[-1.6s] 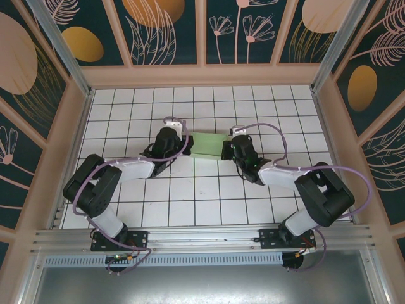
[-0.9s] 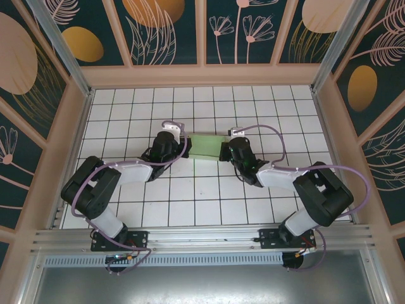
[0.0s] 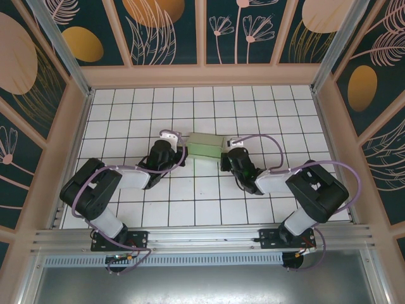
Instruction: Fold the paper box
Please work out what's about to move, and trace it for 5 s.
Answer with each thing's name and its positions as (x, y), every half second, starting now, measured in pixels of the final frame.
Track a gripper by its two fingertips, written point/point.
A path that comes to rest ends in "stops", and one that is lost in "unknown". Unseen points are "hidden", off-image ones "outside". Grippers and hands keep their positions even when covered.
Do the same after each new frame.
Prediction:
robot's left gripper: (186, 148)/(186, 148) (185, 147)/(185, 147) (185, 148)/(185, 148) (180, 145)/(188, 146) (168, 157)/(180, 159) (173, 137)/(186, 139) (184, 145)/(191, 146) (184, 152)/(190, 153) (183, 152)/(194, 152) (186, 149)/(191, 149) (185, 150)/(188, 150)
robot's right gripper: (225, 153)/(226, 153) (226, 156)/(241, 153) (228, 130)/(244, 132) (211, 139)/(227, 140) (211, 146)/(227, 147) (213, 150)/(228, 150) (216, 149)/(231, 151) (221, 154)/(231, 156) (223, 145)/(235, 147) (222, 147)/(234, 151) (220, 145)/(232, 149)

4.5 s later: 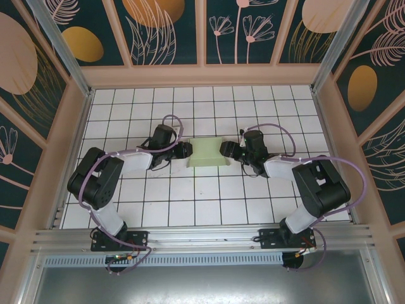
green paper box: (207, 151) (205, 151) (202, 150) (203, 147) (208, 141) (210, 138) (212, 134) (213, 133) (211, 134) stops
robot's left gripper: (186, 150)/(191, 149) (185, 150)/(188, 150) (184, 151)/(186, 150) (182, 151)/(186, 151) (163, 134)/(177, 136) (166, 132)/(186, 149) (177, 137)/(189, 150) (183, 135)/(192, 147) (188, 136)/(194, 146) (190, 138)/(193, 144) (190, 139)/(193, 144)
robot's right gripper: (222, 147)/(234, 151) (220, 145)/(232, 149) (215, 146)/(224, 150) (214, 144)/(218, 148) (220, 138)/(224, 142) (228, 131)/(230, 135) (229, 130)/(231, 134) (227, 129)/(229, 134) (225, 132)/(226, 137) stops

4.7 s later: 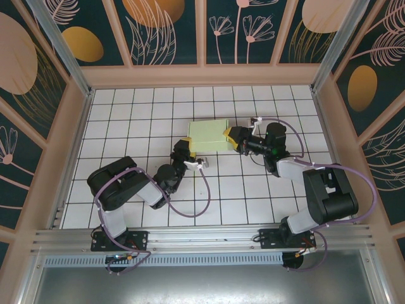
green paper box: (209, 136) (209, 135) (211, 136) (216, 141) (222, 145) (220, 151) (216, 157) (212, 163) stops
robot's left gripper: (190, 139)/(193, 144) (190, 139)/(193, 144) (189, 138)/(193, 143) (194, 140)/(199, 146) (201, 149)/(205, 156) (192, 160)/(194, 167) (193, 163)/(194, 169) (193, 162)/(195, 169) (194, 162)/(196, 168) stops
robot's right gripper: (224, 133)/(226, 138) (224, 133)/(226, 139) (228, 129)/(231, 138) (244, 128)/(253, 133) (246, 137)/(258, 139) (246, 134)/(260, 128) (232, 148)/(239, 142) (231, 154)/(235, 149) (232, 153)/(233, 153) (231, 150)/(231, 150) (233, 154)/(233, 154)

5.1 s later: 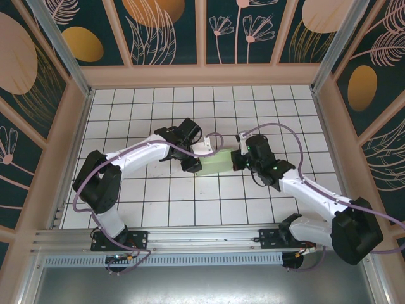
robot's left gripper: (196, 161)/(199, 167) (194, 157)/(201, 170) (182, 138)/(200, 152) (185, 150)/(193, 153) (193, 158)/(196, 160) (192, 159)/(196, 161) (193, 161)/(193, 161) (196, 157)/(196, 157) stops
robot's right gripper: (233, 154)/(233, 154) (232, 157)/(232, 157) (233, 157)/(233, 157) (233, 157)/(233, 157) (234, 156)/(234, 156) (234, 157)/(234, 157) (234, 157)/(234, 157) (235, 156)/(235, 156) (235, 156)/(235, 156) (233, 159)/(234, 158) (230, 150)/(244, 149)

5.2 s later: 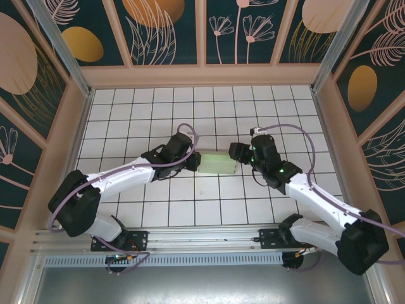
robot's left gripper: (198, 158)/(199, 159) (196, 160)/(206, 162) (194, 157)/(211, 159) (195, 161)/(201, 159) (194, 164)/(201, 162) (192, 153)/(200, 151) (191, 157)/(200, 156) (166, 139)/(185, 134) (154, 147)/(174, 143) (152, 148)/(172, 143) (147, 147)/(167, 141)
robot's right gripper: (233, 146)/(246, 148) (233, 154)/(243, 158) (232, 154)/(242, 158) (232, 155)/(242, 158) (233, 156)/(237, 158) (234, 155)/(235, 156) (232, 155)/(240, 158) (214, 151)/(229, 140) (210, 158)/(216, 143) (215, 160)/(218, 150) (211, 148)/(214, 138)

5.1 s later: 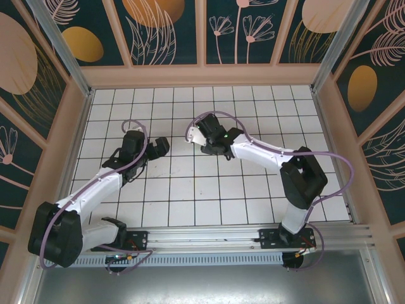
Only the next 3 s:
robot's left gripper: (145, 149)/(164, 142) (145, 151)/(164, 144) (144, 149)/(164, 143) (121, 141)/(145, 139) (113, 145)/(137, 142) (107, 141)/(130, 137) (109, 138)/(132, 135)
robot's right gripper: (208, 144)/(210, 134) (212, 142)/(214, 132) (211, 148)/(218, 128) (233, 134)/(253, 122) (268, 139)/(291, 140) (271, 139)/(291, 140) (271, 137)/(292, 138)

